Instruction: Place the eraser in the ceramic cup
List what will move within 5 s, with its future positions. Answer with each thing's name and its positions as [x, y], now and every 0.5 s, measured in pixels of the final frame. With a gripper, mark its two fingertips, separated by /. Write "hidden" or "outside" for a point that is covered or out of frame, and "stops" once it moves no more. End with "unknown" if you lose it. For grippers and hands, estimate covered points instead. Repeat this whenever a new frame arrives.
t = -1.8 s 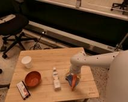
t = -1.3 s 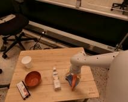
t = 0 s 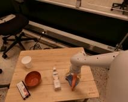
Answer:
robot's right gripper: [65, 73]/[78, 75] [58, 69]/[72, 68] [40, 77]/[56, 68] [19, 88]/[35, 74] [10, 92]/[24, 76] [6, 89]/[20, 75] [7, 88]/[20, 74] [11, 87]/[23, 74] [12, 91]/[23, 78] [13, 91]/[24, 78] [18, 84]/[24, 79]

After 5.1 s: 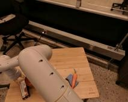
whiteboard eraser: [24, 90] [27, 89] [23, 88] [18, 83] [14, 72] [11, 58] [10, 51] [18, 48] [24, 50] [27, 53] [26, 54]
robot's right gripper: [20, 83]/[25, 79] [24, 81]/[25, 80] [21, 80]/[21, 79] [15, 75]/[16, 74] [7, 59]/[8, 59] [6, 46]/[7, 45] [7, 40]/[8, 40] [15, 38]/[16, 38] [23, 42]/[24, 41] [25, 44]/[26, 44] [23, 47]/[24, 46]

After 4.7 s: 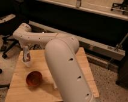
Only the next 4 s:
whiteboard eraser: [27, 54] [25, 54] [24, 54] [25, 53] [26, 51] [27, 51] [29, 53] [29, 53] [30, 57]
white ceramic cup: [27, 61] [28, 61] [28, 61] [28, 61] [28, 61] [29, 61] [29, 61] [29, 61] [30, 60]
robot's right gripper: [24, 45]/[25, 45] [22, 47]/[23, 47] [20, 46]/[21, 46] [22, 44]/[23, 44] [23, 42]/[24, 42] [25, 42]/[26, 42] [23, 45]/[30, 42] [19, 45]/[33, 41] [18, 46]/[32, 42]

